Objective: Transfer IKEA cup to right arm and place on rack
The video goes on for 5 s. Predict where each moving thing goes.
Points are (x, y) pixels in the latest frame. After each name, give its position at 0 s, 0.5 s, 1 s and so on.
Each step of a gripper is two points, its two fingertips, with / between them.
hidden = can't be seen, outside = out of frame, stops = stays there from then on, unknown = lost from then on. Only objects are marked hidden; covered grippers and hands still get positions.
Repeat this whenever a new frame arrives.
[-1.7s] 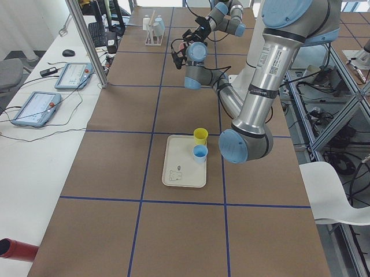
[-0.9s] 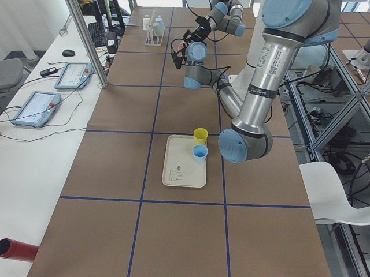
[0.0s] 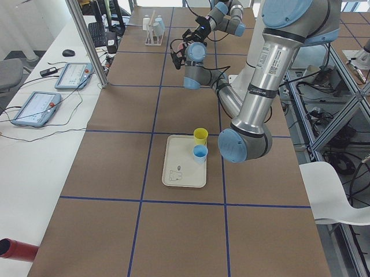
pink cup: (183, 47) (183, 47) (183, 47) (183, 47) (181, 47) (174, 45) (166, 42) (156, 32) (148, 25) (142, 21) (137, 17)
robot's left gripper: (187, 56)/(187, 56) (187, 57)/(186, 56) (186, 57)/(186, 56) (186, 57)/(186, 56) (186, 61)/(184, 51) (180, 74)/(178, 57) (177, 84)/(177, 67) (176, 88)/(178, 72) stops
robot's right gripper: (192, 55)/(182, 47) (192, 55)/(181, 47) (191, 55)/(182, 48) (190, 55)/(182, 48) (189, 54)/(181, 48) (186, 52)/(178, 46) (175, 49)/(169, 41) (161, 37)/(155, 29) (151, 21)/(144, 15) (145, 8)/(137, 5) (141, 12)/(134, 9)

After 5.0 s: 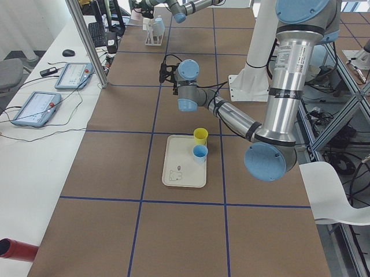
pink cup: (136, 17) (138, 16) (139, 17) (141, 18) (143, 18) (144, 18) (145, 18) (145, 20) stops
robot's right gripper: (141, 12)/(134, 9) (142, 12)/(135, 11) (143, 12)/(136, 11) (145, 14)/(138, 13) (145, 15)/(139, 15) (145, 15)/(138, 15) (146, 13)/(139, 14) (147, 15)/(140, 15) (148, 17)/(142, 18) (148, 18)/(142, 18) (150, 19)/(141, 18)

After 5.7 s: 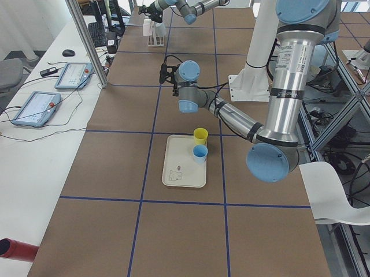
blue cup: (200, 154) (200, 154) (200, 154) (200, 154) (200, 153) (200, 153) (200, 152) (197, 148) (190, 139) (184, 108) (178, 69)
robot's left gripper: (174, 91)/(177, 74) (170, 108)/(176, 93) (166, 139)/(175, 125) (179, 146)/(187, 132) (191, 156)/(198, 142) (196, 165)/(203, 151) (196, 163)/(200, 155) (197, 155)/(197, 155) (189, 148)/(189, 148) (176, 123)/(176, 122) (176, 78)/(176, 78)
robot's right gripper: (150, 18)/(140, 14) (158, 19)/(148, 10) (166, 30)/(158, 20) (171, 35)/(165, 26) (172, 37)/(167, 28) (172, 37)/(167, 29) (172, 37)/(167, 29) (173, 38)/(167, 29) (173, 39)/(168, 31) (171, 42)/(165, 34) (170, 48)/(163, 42)

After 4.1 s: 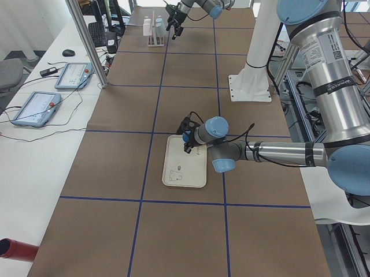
blue cup: (188, 137) (183, 98) (177, 59) (176, 53) (176, 46) (175, 41) (177, 41) stops
robot's left gripper: (185, 143)/(185, 143) (175, 112)/(175, 112) (178, 68)/(178, 68) (182, 48)/(181, 47) (181, 47)/(180, 47) (181, 48)/(181, 48) (183, 48)/(183, 48) stops
robot's right gripper: (173, 39)/(168, 31) (170, 45)/(164, 37) (171, 49)/(164, 42) (175, 52)/(166, 44) (179, 53)/(170, 45) (185, 52)/(175, 44) (187, 51)/(176, 42) stops

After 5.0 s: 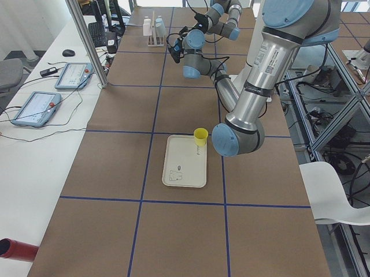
blue cup: (179, 42) (180, 41) (181, 41) (180, 41) (176, 34) (171, 22) (165, 11) (164, 6) (164, 5) (164, 4) (162, 6)
robot's left gripper: (183, 51)/(182, 51) (183, 51)/(183, 50) (184, 53)/(182, 47) (185, 60)/(179, 45) (181, 77)/(179, 61) (180, 95)/(182, 79) (180, 99)/(182, 84) stops
robot's right gripper: (189, 52)/(178, 43) (188, 52)/(178, 44) (187, 52)/(179, 45) (187, 50)/(179, 44) (178, 48)/(171, 41) (166, 36)/(160, 29) (166, 13)/(160, 7) (171, 1)/outside outside (167, 0)/(161, 0) (163, 2)/(158, 3)

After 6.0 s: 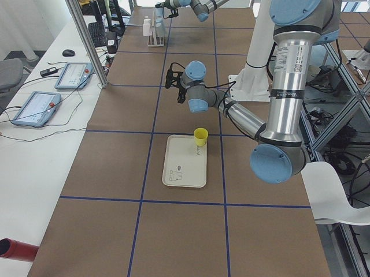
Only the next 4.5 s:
blue cup: (159, 12) (159, 13) (159, 14) (158, 15) (158, 16) (158, 17) stops
robot's left gripper: (179, 99)/(181, 84) (179, 99)/(181, 84) (179, 99)/(181, 84) (179, 99)/(181, 84) (179, 99)/(181, 84) (179, 99)/(181, 84) (179, 99)/(181, 84) (181, 108)/(185, 93) (180, 127)/(186, 113) (186, 142)/(191, 128)
robot's right gripper: (162, 5)/(157, 6) (162, 5)/(157, 7) (162, 6)/(156, 8) (161, 7)/(156, 9) (161, 7)/(155, 9) (162, 7)/(155, 9) (162, 7)/(154, 9) (164, 16)/(155, 12) (171, 29)/(162, 21) (178, 36)/(170, 30)

